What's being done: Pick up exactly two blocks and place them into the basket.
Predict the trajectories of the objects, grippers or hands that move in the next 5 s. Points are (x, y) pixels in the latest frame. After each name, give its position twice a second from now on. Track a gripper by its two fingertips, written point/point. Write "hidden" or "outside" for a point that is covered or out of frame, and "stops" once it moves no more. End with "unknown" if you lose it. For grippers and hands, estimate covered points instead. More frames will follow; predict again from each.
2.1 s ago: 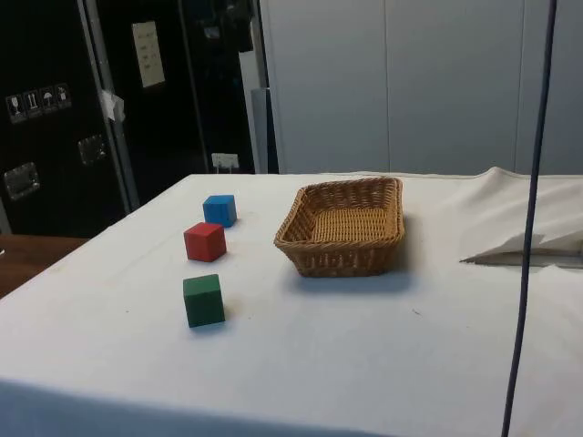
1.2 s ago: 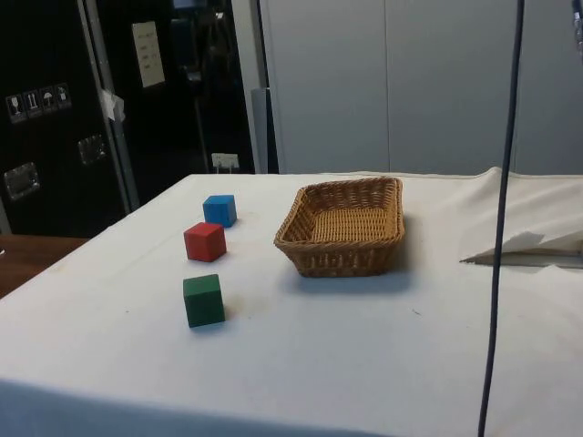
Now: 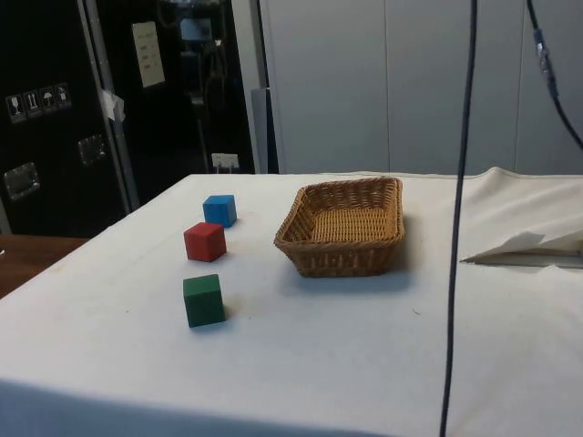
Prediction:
blue cube: (220, 211) (220, 211) (220, 211) (220, 211) (220, 211) (220, 211) (220, 208) (221, 198) (230, 173) (246, 150) (265, 127)
gripper: (200, 117)/(218, 106) (202, 138)/(218, 125) (203, 160)/(218, 144) (204, 183)/(219, 166) (207, 202)/(222, 184) (213, 212)/(225, 194) (216, 214)/(227, 196) (218, 204)/(228, 188) (227, 179)/(236, 164) (244, 155)/(252, 141) (263, 132)/(270, 119)

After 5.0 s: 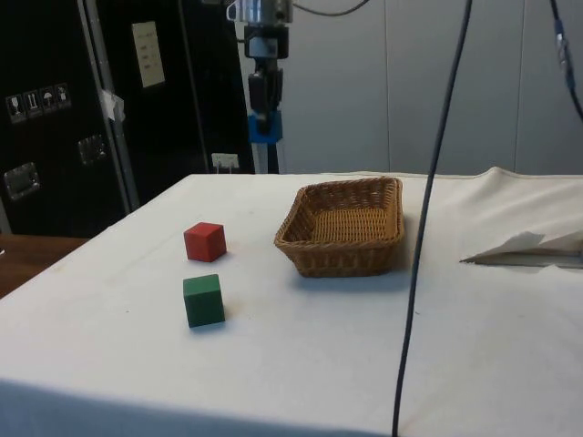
blue cube: (265, 127) (289, 117) (314, 137) (342, 168) (358, 189) (355, 196) (352, 203) stops
gripper: (263, 132)/(270, 119) (288, 123)/(291, 110) (314, 143)/(316, 128) (343, 175)/(343, 159) (357, 195)/(357, 177) (351, 197)/(353, 180) (345, 199)/(349, 182) (334, 193)/(340, 177) (315, 175)/(323, 162) (293, 174)/(304, 161) (271, 184)/(283, 169)

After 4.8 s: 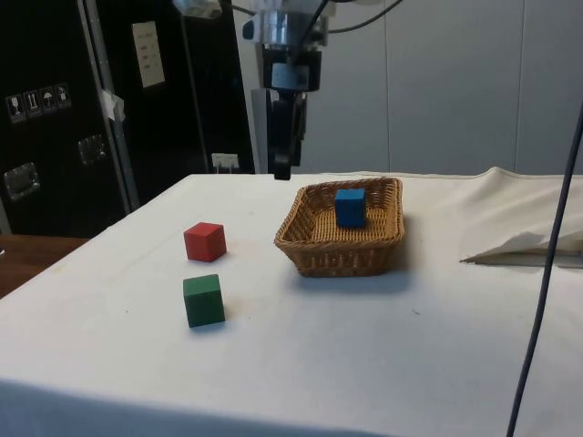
green cube: (204, 300) (204, 300) (204, 300) (204, 300) (204, 300) (203, 301) (199, 304) (198, 305) (211, 284) (234, 245) (255, 215)
gripper: (282, 178)/(293, 165) (257, 190)/(271, 174) (231, 202)/(249, 184) (208, 229)/(229, 207) (190, 268)/(214, 241) (182, 301)/(208, 269) (186, 316)/(208, 282) (187, 316)/(205, 288) (200, 293)/(216, 269) (224, 253)/(239, 231) (248, 223)/(261, 203)

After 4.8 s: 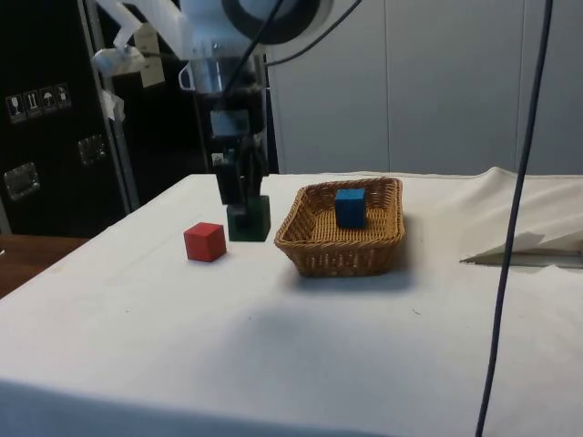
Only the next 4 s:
green cube: (249, 218) (269, 209) (289, 200) (312, 202) (329, 222) (330, 234) stops
gripper: (240, 226)/(254, 206) (262, 217)/(273, 197) (283, 208)/(293, 189) (308, 209)/(314, 191) (327, 229)/(331, 210) (328, 241)/(332, 220) (323, 229)/(329, 208) (307, 203)/(316, 184) (282, 178)/(296, 162)

